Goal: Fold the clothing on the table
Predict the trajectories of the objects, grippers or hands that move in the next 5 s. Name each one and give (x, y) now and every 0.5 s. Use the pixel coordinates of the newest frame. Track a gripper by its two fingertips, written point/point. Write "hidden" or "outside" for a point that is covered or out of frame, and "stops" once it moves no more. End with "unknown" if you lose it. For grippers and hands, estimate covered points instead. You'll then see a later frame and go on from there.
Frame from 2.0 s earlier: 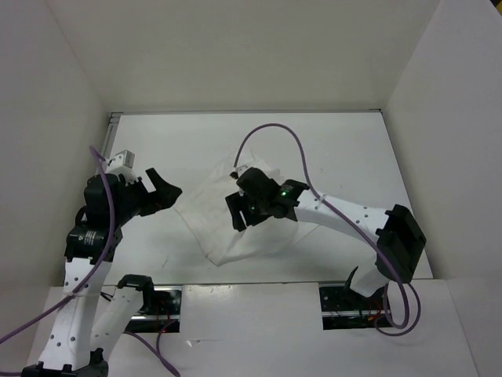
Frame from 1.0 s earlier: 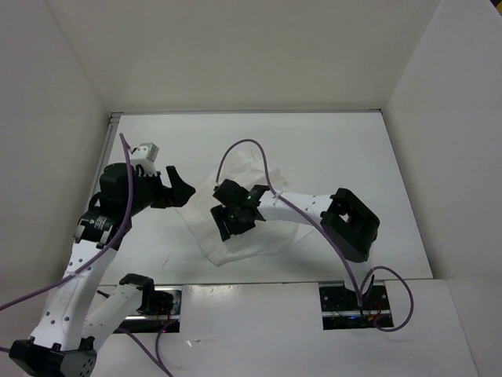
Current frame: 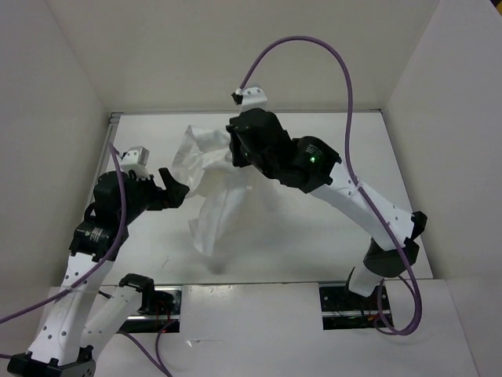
white pleated skirt: (224, 181) (247, 213) stops
robot's left gripper: (164, 188)/(188, 187) (193, 196)/(201, 195) (247, 228)/(247, 228) (252, 205)/(261, 206) (236, 206)/(261, 208) (250, 204)/(257, 205) (283, 194)/(283, 194) (285, 195)/(300, 199) (242, 183)/(261, 185) (223, 194)/(244, 194) (213, 200)/(234, 198)
robot's right gripper: (232, 145)/(233, 145) (286, 190)/(302, 190) (269, 190)/(285, 190) (261, 190)/(276, 190) (288, 170)/(305, 172) (296, 168)/(312, 171) (297, 177)/(311, 180) (317, 182)/(330, 188) (293, 203)/(305, 210) (288, 214)/(297, 221) (290, 233)/(301, 241)

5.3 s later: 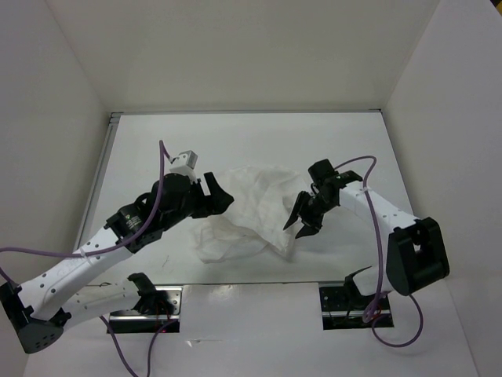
white pleated skirt: (249, 214) (249, 207) (248, 196) (242, 160) (232, 143) (263, 188) (270, 189) (278, 184) (273, 184) (264, 187) (263, 187)
robot's left gripper: (212, 201)/(232, 198) (206, 200)/(227, 197) (200, 206)/(221, 201) (177, 198)/(195, 187) (179, 202)/(197, 191) (200, 211)/(209, 207) (234, 231)/(243, 230) (249, 225)/(257, 224) (243, 218)/(243, 218) (231, 219)/(231, 219) (231, 220)/(231, 220)
robot's right gripper: (285, 229)/(295, 236) (280, 240)/(280, 240) (265, 166)/(265, 166) (217, 114)/(217, 114) (253, 143)/(253, 143) (308, 216)/(313, 217) (310, 206)/(315, 208) (313, 203)/(318, 205) (315, 202)/(323, 205) (299, 217)/(308, 218) (296, 219)/(306, 219)

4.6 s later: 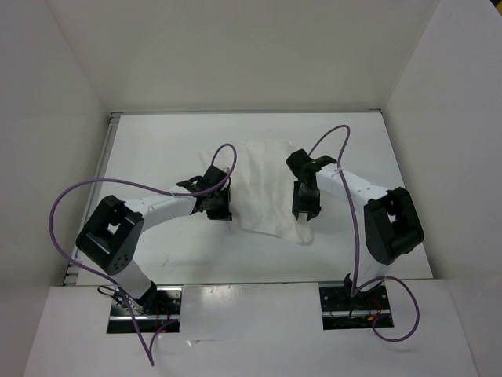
white pleated skirt: (263, 187) (263, 187) (263, 187) (251, 183) (249, 187) (256, 192) (260, 194) (264, 195) (265, 190) (261, 182) (263, 185)
robot's left gripper: (231, 219)/(231, 219) (230, 220)/(230, 220) (231, 220)/(231, 220) (209, 213)/(229, 208) (185, 199)/(205, 188) (203, 207)/(211, 204) (217, 224)/(221, 223) (230, 234)/(236, 233) (238, 229)/(238, 229) (206, 209)/(212, 208) (200, 223)/(211, 220)
robot's right gripper: (298, 218)/(307, 219) (296, 221)/(306, 221) (300, 229)/(308, 229) (290, 227)/(290, 227) (260, 188)/(260, 188) (305, 233)/(305, 233) (305, 235)/(305, 235) (305, 235)/(305, 235) (305, 219)/(305, 219) (304, 214)/(304, 214) (310, 224)/(310, 224)

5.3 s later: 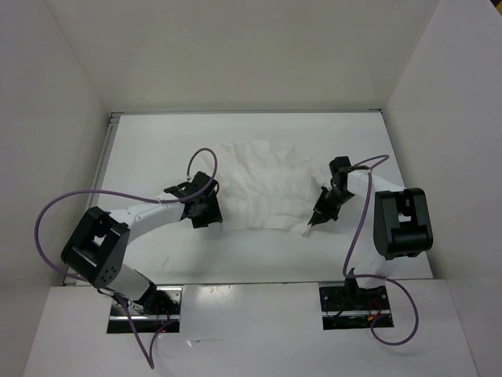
white pleated skirt: (265, 186) (263, 179) (259, 168) (257, 174) (254, 165) (250, 153) (246, 141) (246, 189) stops
robot's left gripper: (208, 224)/(220, 220) (225, 217)/(235, 214) (226, 212)/(226, 212) (205, 158)/(205, 158) (194, 176)/(194, 176) (209, 147)/(209, 147) (201, 150)/(201, 150) (193, 187)/(209, 178) (185, 200)/(204, 191) (190, 220)/(208, 211) (189, 226)/(207, 217)
robot's right gripper: (310, 224)/(310, 224) (311, 224)/(311, 224) (310, 217)/(310, 217) (309, 161)/(309, 161) (294, 189)/(294, 189) (277, 141)/(277, 141) (282, 161)/(282, 161) (295, 184)/(300, 187) (290, 215)/(297, 219) (287, 232)/(295, 236) (289, 237)/(289, 237)

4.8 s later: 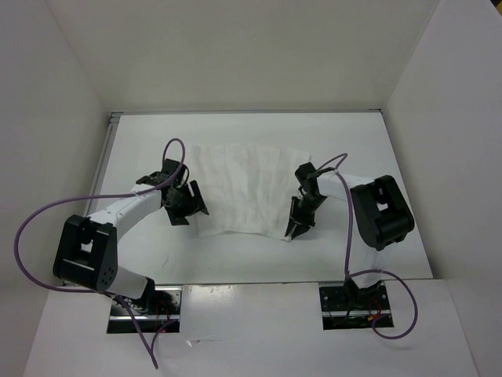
white pleated skirt: (246, 189) (246, 189) (247, 189) (250, 178) (247, 168) (247, 218) (241, 237) (249, 213) (257, 189) (260, 190) (261, 194)
robot's left gripper: (190, 223)/(208, 214) (194, 232)/(204, 227) (203, 232)/(206, 231) (210, 220)/(210, 220) (210, 181)/(210, 181) (190, 200)/(190, 200) (209, 171)/(209, 171) (217, 149)/(217, 149) (220, 162)/(220, 162) (224, 193)/(224, 193) (225, 206)/(225, 206)
robot's right gripper: (287, 235)/(291, 237) (289, 236)/(289, 236) (289, 236)/(289, 236) (291, 219)/(291, 219) (292, 172)/(292, 172) (304, 199)/(304, 199) (286, 177)/(286, 177) (299, 153)/(299, 153) (309, 156)/(309, 156) (312, 187)/(312, 187) (314, 197)/(314, 197)

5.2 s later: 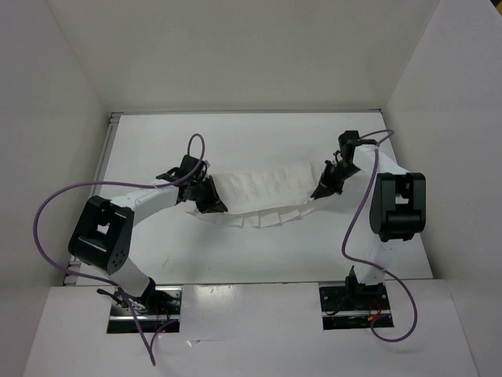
white pleated skirt: (262, 196) (261, 198) (260, 198) (259, 197) (257, 196) (256, 196) (248, 199) stops
robot's left gripper: (225, 210)/(225, 210) (200, 217)/(216, 208) (221, 186)/(221, 186) (212, 186)/(212, 186) (199, 169)/(205, 164) (197, 165)/(205, 160) (205, 172)/(211, 169) (242, 171)/(243, 171) (253, 185)/(253, 185) (259, 189)/(259, 189) (231, 171)/(240, 169)
robot's right gripper: (314, 198)/(314, 198) (329, 178)/(336, 181) (278, 187)/(284, 190) (276, 200)/(281, 202) (297, 169)/(315, 178) (313, 178)/(330, 190) (298, 183)/(310, 193) (287, 202)/(287, 202) (287, 202)/(287, 202) (276, 180)/(276, 180) (272, 174)/(272, 174)

